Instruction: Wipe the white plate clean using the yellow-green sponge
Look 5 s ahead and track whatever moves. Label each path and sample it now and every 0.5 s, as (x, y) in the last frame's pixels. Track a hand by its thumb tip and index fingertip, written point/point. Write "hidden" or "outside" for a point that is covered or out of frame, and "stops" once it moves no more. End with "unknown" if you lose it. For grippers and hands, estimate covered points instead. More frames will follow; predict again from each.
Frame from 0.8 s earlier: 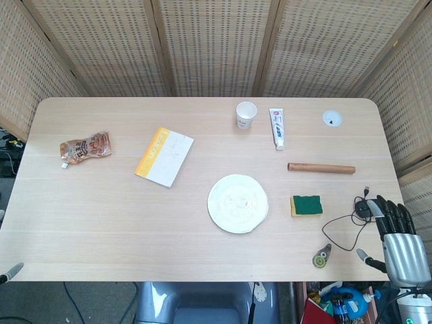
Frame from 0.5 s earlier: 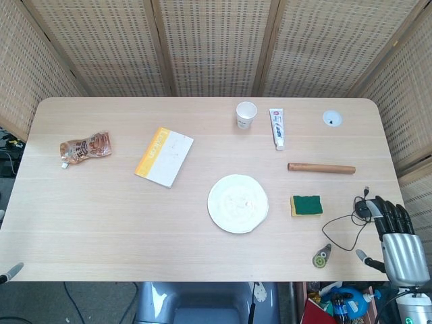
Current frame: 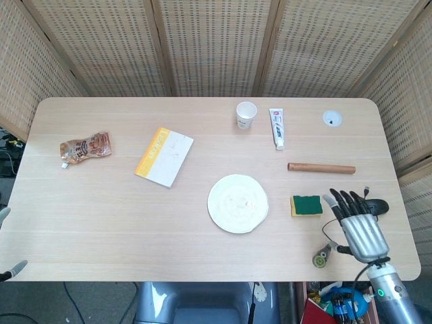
yellow-green sponge: (306, 205) (306, 205) (306, 205) (303, 204) (283, 202) (253, 203) (237, 204) (236, 205) (239, 207) (244, 205) (247, 203)
left robot hand: (26, 262)/(9, 209) (30, 256)/(15, 204) (32, 252)/(18, 200) (33, 250)/(19, 199) (34, 249)/(20, 198) (34, 247)/(19, 196) (33, 245)/(18, 194) (33, 244)/(19, 193) (34, 245)/(20, 195) stops
right robot hand: (331, 243)/(324, 196) (312, 227)/(300, 188) (302, 218)/(289, 188) (299, 216)/(287, 189) (279, 214)/(269, 189) (249, 214)/(239, 191) (233, 214)/(224, 192) (231, 214)/(223, 193) (235, 216)/(228, 194) (239, 214)/(232, 193) (242, 211)/(235, 190)

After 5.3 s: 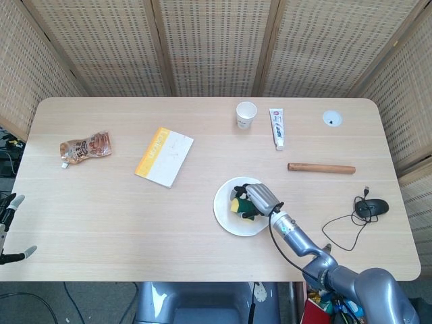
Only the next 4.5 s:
yellow-green sponge: (245, 207) (246, 210) (245, 209) (249, 207) (251, 211) (252, 204) (253, 210) (249, 201) (266, 189) (274, 188)
right robot hand: (240, 215)/(233, 194) (240, 218)/(234, 198) (239, 217)/(233, 197) (243, 215)/(237, 196) (245, 220)/(239, 201) (246, 213)/(240, 194) (247, 218)/(241, 200) (243, 210)/(237, 192) (261, 199)/(253, 179) (271, 209)/(262, 172)

